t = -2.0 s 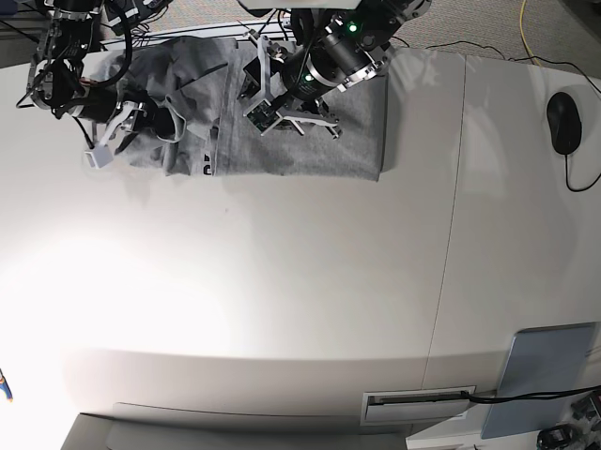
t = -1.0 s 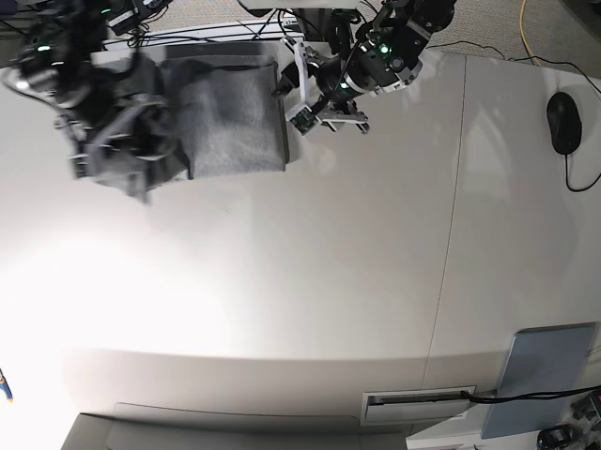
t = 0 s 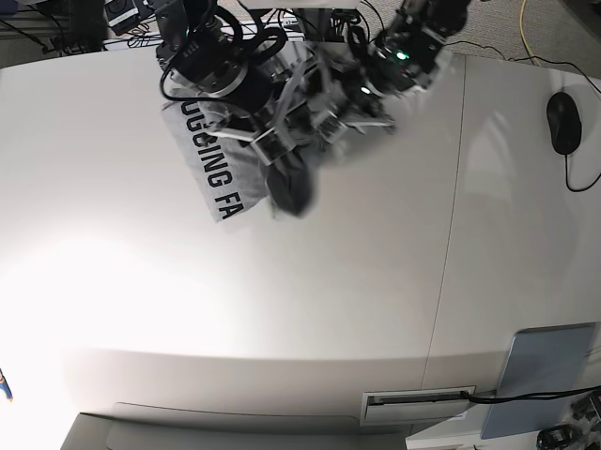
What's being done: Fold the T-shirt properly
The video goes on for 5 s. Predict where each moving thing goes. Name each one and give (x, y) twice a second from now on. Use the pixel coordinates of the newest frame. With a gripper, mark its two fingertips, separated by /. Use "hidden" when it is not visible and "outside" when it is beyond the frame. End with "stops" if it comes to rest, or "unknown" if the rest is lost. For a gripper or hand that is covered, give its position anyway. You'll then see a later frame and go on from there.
grey printed T-shirt: (250, 139) (251, 140) (252, 141) (252, 141) (252, 141) (254, 141) (311, 124) (346, 138) (352, 144) (350, 145) (332, 152)
robot's left gripper: (324, 121)/(305, 102) (335, 144)/(313, 124) (225, 115)/(208, 85) (201, 89)/(189, 60) (228, 110)/(227, 108) (287, 128)/(286, 126) (410, 123)/(409, 122) (426, 196)/(424, 196) (432, 237)/(411, 227) (442, 139)/(439, 138) (376, 157)/(375, 157)
robot's right gripper: (312, 119)/(296, 131) (240, 161)/(222, 169) (84, 176)/(66, 177) (75, 167)/(57, 167) (75, 165)/(57, 165) (75, 166)/(57, 166) (84, 167)/(66, 167) (85, 166)/(67, 167) (131, 173)/(113, 176) (179, 168)/(162, 173) (239, 152)/(238, 152)

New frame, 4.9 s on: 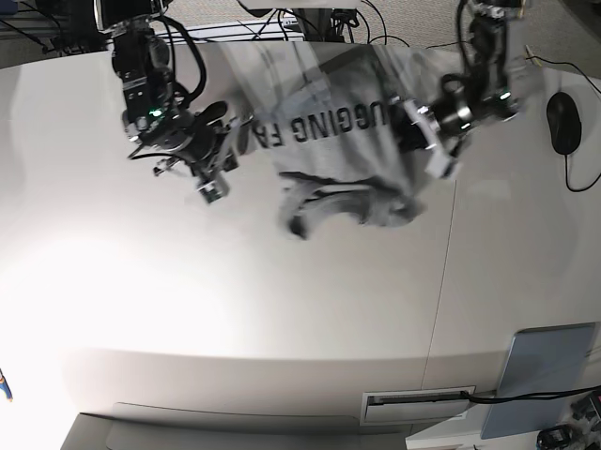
grey printed T-shirt: (342, 150) (292, 161) (292, 161) (283, 177) stops
robot's left gripper: (393, 147)/(392, 147) (356, 179)/(355, 179) (355, 177)/(354, 177) (355, 176)/(354, 175) (356, 175)/(355, 175) (378, 189)/(370, 184) (397, 258)/(382, 252) (328, 252)/(316, 243) (329, 245)/(327, 243) (321, 252)/(320, 252) (354, 277)/(353, 276)
robot's right gripper: (234, 158)/(234, 158) (204, 158)/(204, 159) (223, 197)/(200, 206) (230, 223)/(228, 224) (224, 254)/(220, 255) (227, 236)/(206, 247) (155, 163)/(133, 171) (137, 146)/(115, 152) (135, 146)/(113, 152) (135, 150)/(113, 155) (136, 154)/(114, 160)

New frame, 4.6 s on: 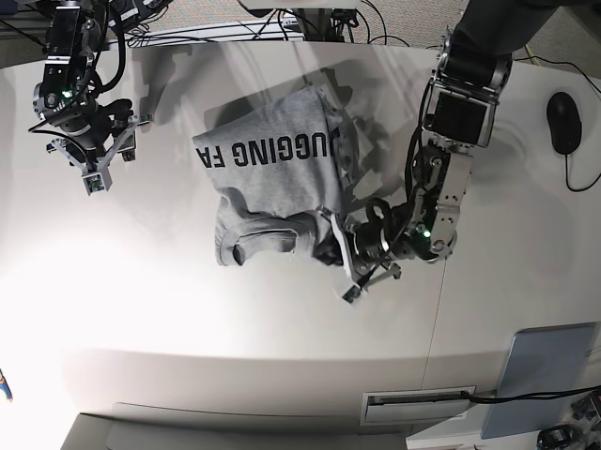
grey printed T-shirt: (281, 179) (281, 179) (281, 178) (282, 178) (281, 180) (286, 183) (300, 187) stops
robot's left gripper: (320, 261)/(319, 260) (377, 267)/(375, 266) (379, 270)/(360, 263) (368, 256)/(351, 252) (342, 248)/(340, 247) (362, 279)/(361, 278) (399, 236)/(396, 235) (412, 242)/(395, 237) (415, 230)/(399, 226) (421, 234)/(405, 231) (419, 237)/(403, 232)
robot's right gripper: (135, 150)/(113, 156) (136, 154)/(114, 160) (135, 152)/(114, 157) (135, 151)/(113, 157) (135, 152)/(113, 157) (135, 152)/(114, 158) (136, 151)/(114, 157) (136, 154)/(114, 160) (179, 223)/(165, 227) (252, 261)/(251, 262) (226, 270)/(225, 270)

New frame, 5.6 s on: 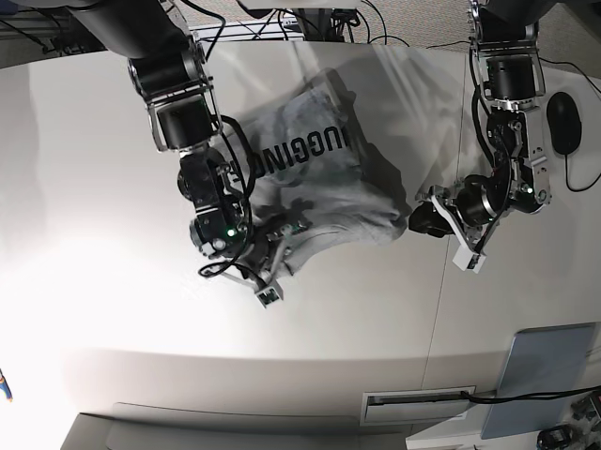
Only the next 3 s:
grey printed T-shirt: (301, 187) (283, 202) (278, 205) stops
robot's left gripper: (428, 234)/(413, 230) (428, 232)/(412, 227) (419, 228)/(419, 228) (478, 187)/(477, 187) (485, 35)/(485, 34) outside (386, 9)/(386, 9)
robot's right gripper: (276, 261)/(276, 261) (213, 267)/(213, 267) (210, 301)/(210, 301) (118, 187)/(117, 188) outside outside (176, 3)/(176, 3)

